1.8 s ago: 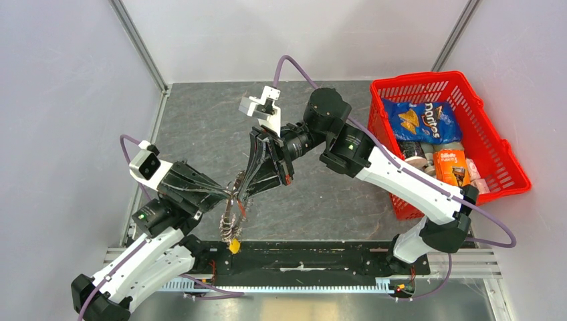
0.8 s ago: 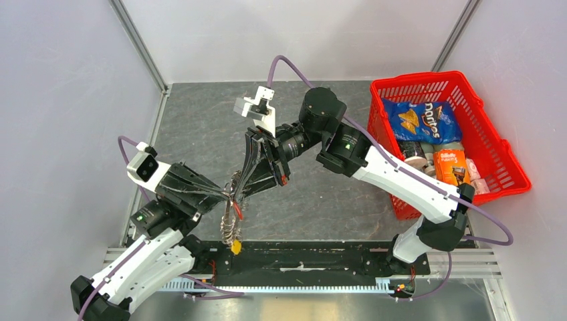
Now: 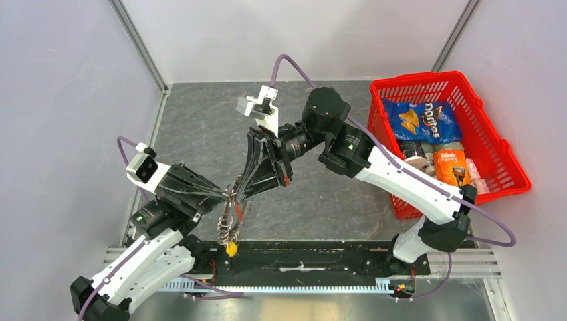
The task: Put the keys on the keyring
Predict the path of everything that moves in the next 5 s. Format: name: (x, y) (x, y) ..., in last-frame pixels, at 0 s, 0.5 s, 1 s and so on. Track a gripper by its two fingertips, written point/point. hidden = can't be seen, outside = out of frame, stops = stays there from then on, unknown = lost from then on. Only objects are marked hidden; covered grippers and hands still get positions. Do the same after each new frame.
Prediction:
large metal keyring with tagged keys: (231, 211) (235, 215) (241, 222) (246, 219) (250, 216) (252, 215) (251, 216) (252, 216) (248, 216) (249, 212) (253, 214)
key with red tag: (237, 209) (241, 210) (247, 215) (251, 212) (256, 209) (260, 207) (261, 208) (261, 208) (257, 207) stops
robot's left gripper: (227, 193)/(227, 193) (231, 197)/(231, 197) (238, 202)/(238, 202) (243, 192)/(243, 202) (239, 197)/(240, 213) (240, 196)/(240, 211) (243, 193)/(244, 204) (242, 196)/(242, 204) (244, 197)/(244, 203) (244, 200)/(244, 202) (246, 202)/(246, 202)
robot's right gripper: (235, 198)/(235, 198) (237, 198)/(237, 198) (240, 202)/(240, 202) (240, 199)/(240, 199) (245, 196)/(245, 196) (253, 196)/(253, 196) (255, 197)/(255, 197) (255, 196)/(255, 196) (252, 196)/(252, 196) stops

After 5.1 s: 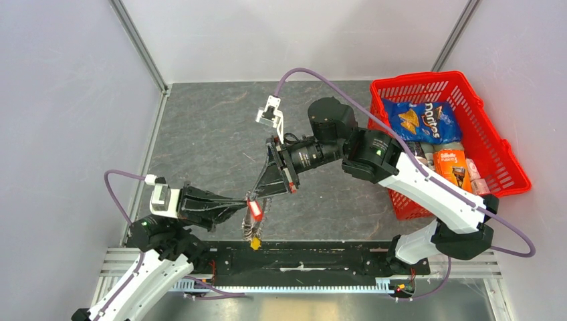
large metal keyring with tagged keys: (254, 215) (250, 211) (259, 209) (256, 209) (253, 206) (256, 209) (256, 209) (256, 208) (255, 207) (252, 207) (253, 200)
key with red tag: (254, 209) (256, 201) (258, 193) (259, 197) (260, 200) (263, 198) (262, 193) (260, 196) (258, 198) (259, 193) (260, 184)
robot's left gripper: (247, 200)/(247, 200) (249, 200)/(249, 200) (251, 197)/(251, 197) (245, 191)/(245, 191) (248, 189)/(248, 189) (250, 194)/(250, 194) (252, 194)/(252, 194) (252, 191)/(252, 192) (239, 193)/(240, 198) (243, 195)/(244, 202) (243, 198)/(244, 204)
robot's right gripper: (250, 196)/(250, 196) (249, 190)/(249, 190) (247, 186)/(247, 186) (255, 191)/(255, 191) (258, 193)/(258, 193) (257, 190)/(257, 190) (251, 188)/(251, 188) (250, 186)/(250, 186) (252, 187)/(252, 187) (251, 183)/(251, 183) (251, 174)/(251, 174)

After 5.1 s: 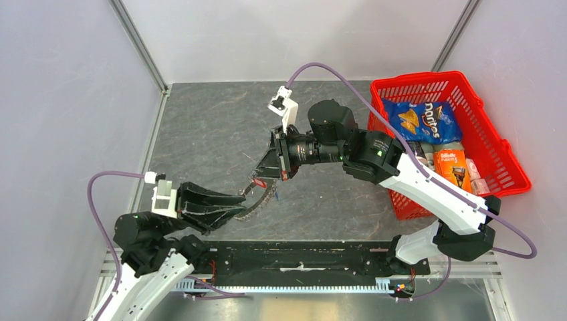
large metal keyring with tagged keys: (253, 199) (258, 187) (253, 189) (263, 183) (265, 185) (248, 197) (256, 199) (264, 194) (267, 201) (262, 204) (285, 226)
key with red tag: (260, 183) (260, 177) (253, 178) (256, 178) (257, 181) (259, 187) (269, 190) (269, 191) (274, 187) (278, 193) (310, 222)
robot's left gripper: (245, 198)/(245, 204) (256, 192)/(256, 195) (247, 175)/(248, 178) (244, 180)/(245, 183) (247, 181)/(248, 184) (239, 185)/(241, 193) (232, 190)/(233, 200) (235, 195)/(236, 204) (246, 186)/(247, 193) (252, 181)/(255, 188) (254, 179)/(256, 185)
robot's right gripper: (251, 173)/(251, 173) (252, 167)/(252, 167) (255, 164)/(255, 164) (254, 164)/(254, 164) (253, 166)/(253, 166) (256, 172)/(256, 172) (262, 176)/(262, 176) (265, 178)/(265, 178) (267, 178)/(267, 178) (263, 176)/(263, 176) (261, 169)/(261, 169)

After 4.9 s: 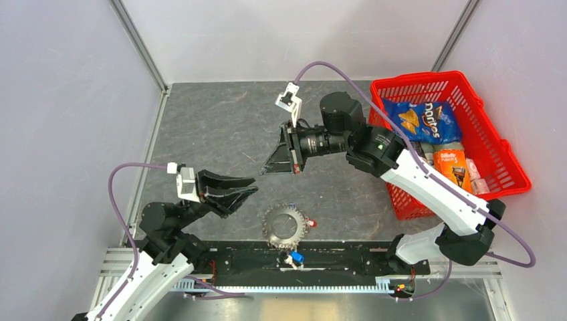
large metal keyring with tagged keys: (285, 226) (285, 225) (285, 225) (285, 225) (284, 226) (281, 223) (280, 204) (278, 186) (282, 178) (288, 177) (288, 177)
key with red tag: (310, 223) (310, 216) (310, 216) (310, 217) (310, 217) (307, 215) (304, 204) (300, 192) (297, 185) stops
robot's right gripper: (260, 170)/(260, 170) (275, 184)/(278, 182) (290, 218)/(305, 211) (297, 218)/(315, 211) (288, 215)/(304, 208) (292, 218)/(297, 216) (288, 213)/(288, 213) (293, 181)/(293, 181) (302, 177)/(302, 177) (304, 176)/(309, 177) (303, 151)/(322, 152)

